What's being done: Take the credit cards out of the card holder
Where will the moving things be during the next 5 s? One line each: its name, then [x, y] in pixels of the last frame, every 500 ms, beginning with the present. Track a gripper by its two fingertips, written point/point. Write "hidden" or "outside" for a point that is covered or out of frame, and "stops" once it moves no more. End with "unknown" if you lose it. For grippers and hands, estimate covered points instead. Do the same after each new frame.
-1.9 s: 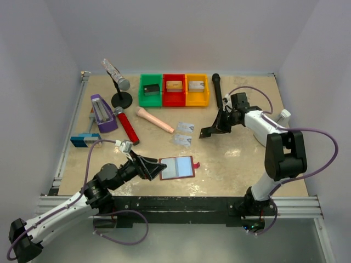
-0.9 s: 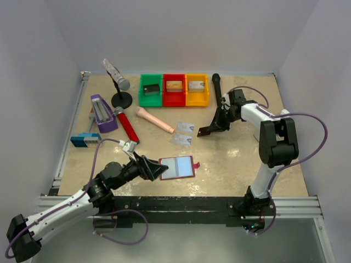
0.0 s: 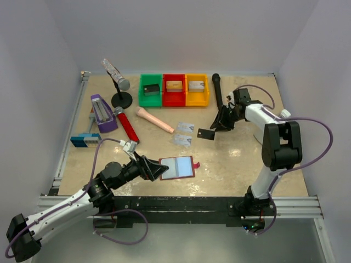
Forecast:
robot's left gripper: [159, 162]/[168, 166] [157, 163]/[167, 165] [152, 171]/[164, 169] [154, 171]/[164, 169] [160, 167]/[170, 166] [159, 170]/[170, 168] [159, 171]/[169, 169] [165, 169]/[174, 168] [172, 167]/[180, 167] [181, 167]/[189, 168] [176, 164]/[185, 165]
robot's right gripper: [211, 128]/[215, 130] [200, 146]/[208, 145] [198, 164]/[208, 162] [199, 163]/[200, 163] [199, 167]/[199, 167] [198, 168]/[198, 168] stops

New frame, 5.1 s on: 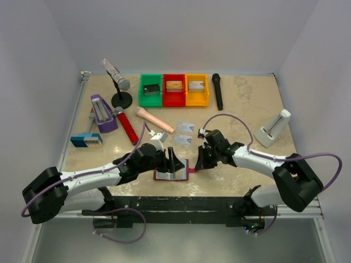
robot's left gripper: [174, 164]/[184, 165] [172, 166]/[182, 167] [168, 168]/[179, 169] [169, 166]/[180, 167] [169, 167]/[180, 168] [171, 167]/[181, 169] [170, 167]/[180, 169] [159, 162]/[172, 163] [162, 163]/[175, 165] [160, 163]/[171, 164] [163, 165]/[164, 165]
robot's right gripper: [196, 169]/[196, 169] [193, 167]/[193, 167] [191, 167]/[191, 167] [190, 167]/[190, 167] [190, 168]/[190, 168] [189, 168]/[189, 168] [190, 168]/[190, 168] [191, 168]/[191, 168] [192, 169]/[192, 169] [197, 164]/[204, 163] [177, 166]/[178, 166]

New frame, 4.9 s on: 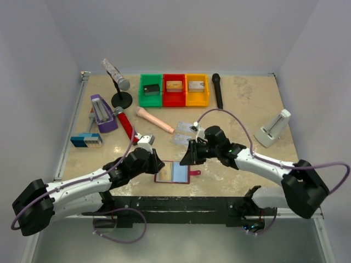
robot's left gripper: [163, 164]/[164, 164] [163, 167]/[163, 167] [161, 169]/[161, 169] [160, 169]/[161, 169] [159, 170]/[159, 170] [160, 169]/[160, 169] [161, 168]/[161, 168] [161, 168]/[161, 168] [159, 172]/[160, 172] stops
robot's right gripper: [180, 164]/[181, 164] [171, 170]/[173, 170] [170, 170]/[172, 171] [169, 170]/[172, 170] [168, 170]/[171, 170] [168, 170]/[172, 170] [168, 171]/[171, 171] [167, 171]/[171, 172] [166, 170]/[170, 171] stops

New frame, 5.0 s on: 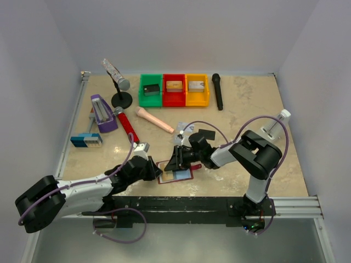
gold credit card: [167, 172] [168, 172] [168, 170] [170, 170] [171, 170] [174, 170] [176, 169] [183, 165] [186, 175] [186, 184] [185, 189]
robot's left gripper: [161, 171]/[162, 171] [161, 172]/[161, 172] [161, 172]/[161, 172] [161, 172]/[161, 172] [161, 172]/[161, 172] [161, 172]/[161, 172] [161, 171]/[161, 171] [157, 172]/[159, 172] [153, 157]/[164, 159] [172, 168]/[174, 178] [176, 176]/[176, 184]
robot's right gripper: [165, 170]/[168, 171] [167, 172]/[170, 173] [168, 171]/[170, 171] [169, 171]/[171, 171] [171, 170]/[173, 171] [173, 170]/[175, 170] [176, 169]/[176, 169] [184, 165]/[184, 165] [188, 169]/[188, 169] [188, 188]/[188, 188] [186, 189]/[186, 189]

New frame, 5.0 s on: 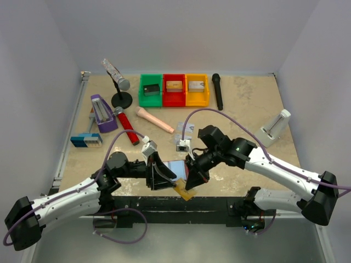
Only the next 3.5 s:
gold credit card: [185, 189] [185, 188] [182, 180] [169, 157] [158, 151] [160, 143] stops
robot's left gripper: [176, 177]/[176, 184] [177, 181]/[177, 183] [178, 181]/[178, 181] [162, 153]/[162, 153] [152, 148]/[152, 148] [156, 142]/[156, 142] [154, 139]/[156, 137] [149, 138]/[155, 133]
robot's right gripper: [186, 189]/[186, 189] [186, 188]/[186, 188] [186, 188]/[188, 181] [196, 170]/[202, 163] [198, 173]/[204, 167] stops

